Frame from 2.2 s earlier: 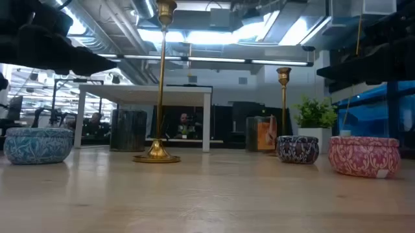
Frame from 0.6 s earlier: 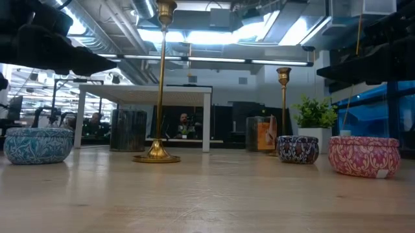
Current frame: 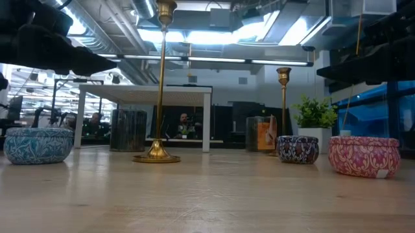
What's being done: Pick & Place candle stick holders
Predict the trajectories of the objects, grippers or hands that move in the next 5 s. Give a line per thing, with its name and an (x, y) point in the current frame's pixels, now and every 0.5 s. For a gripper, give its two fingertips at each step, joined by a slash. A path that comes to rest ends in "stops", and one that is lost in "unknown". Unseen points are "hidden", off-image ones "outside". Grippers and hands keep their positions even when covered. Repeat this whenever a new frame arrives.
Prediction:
short brass candlestick holder: (283, 113) (283, 113) (283, 113) (283, 113) (283, 113) (283, 113) (283, 113) (278, 104) (263, 72) (255, 60) (248, 55)
robot's right gripper: (332, 70)/(317, 73) (332, 73)/(317, 76) (328, 69)/(312, 74) (333, 74)/(312, 90) (291, 106)/(294, 109) (278, 109)/(282, 110) (276, 106)/(278, 106) (273, 100)/(274, 100) (257, 65)/(257, 66) (251, 41)/(252, 42) (245, 37)/(246, 38)

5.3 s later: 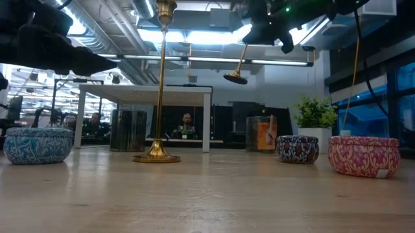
short brass candlestick holder: (244, 51) (237, 45) (220, 51) (206, 59) (201, 68) (199, 71) stops
robot's right gripper: (243, 42)/(244, 42) (234, 36)/(235, 37) (218, 40)/(218, 41) (202, 49)/(203, 50) (198, 63)/(199, 64) (196, 65)/(197, 66) (195, 66)/(196, 66) (192, 64)/(196, 66) (197, 62)/(205, 67) (210, 64)/(218, 69) (228, 61)/(236, 67)

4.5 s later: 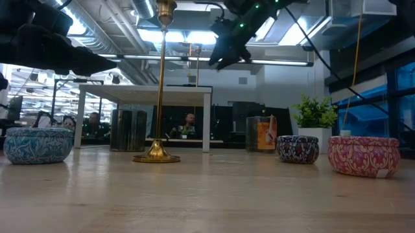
tall brass candlestick holder: (161, 81) (161, 81) (161, 81) (161, 81) (161, 81) (161, 81) (161, 81) (161, 81) (161, 81) (160, 77) (157, 60)
robot's right gripper: (210, 64)/(218, 69) (228, 61)/(236, 67) (230, 53)/(233, 62) (231, 35)/(231, 49) (207, 33)/(209, 51) (169, 46)/(174, 61) (166, 37)/(170, 50) (151, 39)/(157, 53) (156, 44)/(159, 51) (160, 40)/(161, 41) (153, 23)/(154, 25)

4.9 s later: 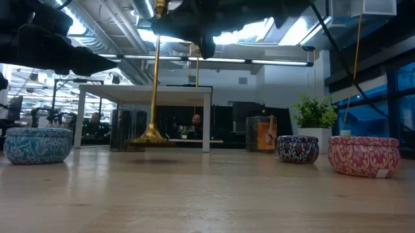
tall brass candlestick holder: (156, 64) (159, 46) (162, 28) (164, 28) (167, 40) (172, 53) (170, 57) stops
robot's right gripper: (155, 29)/(155, 31) outside outside (172, 3)/(172, 3) (171, 17)/(171, 18) (174, 36)/(175, 36) (172, 38)/(172, 39) (170, 35)/(171, 35) (167, 37)/(168, 37) (171, 31)/(177, 34) (171, 36)/(178, 40)

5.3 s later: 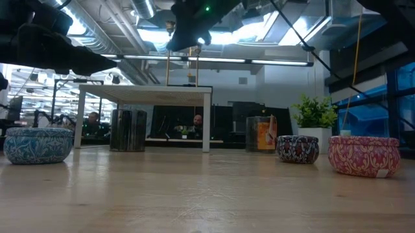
robot's left gripper: (116, 65)/(106, 61) (116, 65)/(106, 61) (116, 65)/(106, 61) (116, 65)/(106, 61) (116, 65)/(106, 61) (116, 54)/(105, 44) (117, 45)/(107, 29) (128, 46)/(127, 37) (154, 57)/(159, 58) (165, 84)/(165, 84) (163, 93)/(163, 93)
robot's right gripper: (169, 49)/(173, 50) (174, 74)/(174, 74) (173, 77)/(173, 76) (159, 68)/(160, 68) (160, 60)/(160, 60) (214, 37)/(214, 37) (240, 29)/(240, 29) (244, 32)/(244, 32) (243, 40)/(243, 40) (244, 50)/(244, 50) (245, 50)/(244, 51)

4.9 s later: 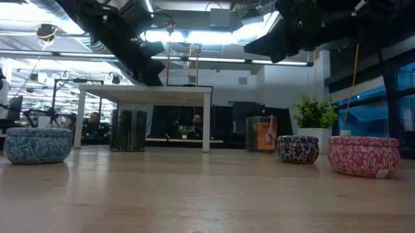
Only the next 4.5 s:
robot's left gripper: (164, 92)/(164, 92) (164, 92)/(164, 92) (166, 90)/(166, 90) (170, 96)/(170, 96) (169, 94)/(169, 94) (169, 91)/(169, 91) (168, 84)/(168, 84) (164, 69)/(164, 69) (168, 82)/(168, 82) (165, 84)/(165, 84)

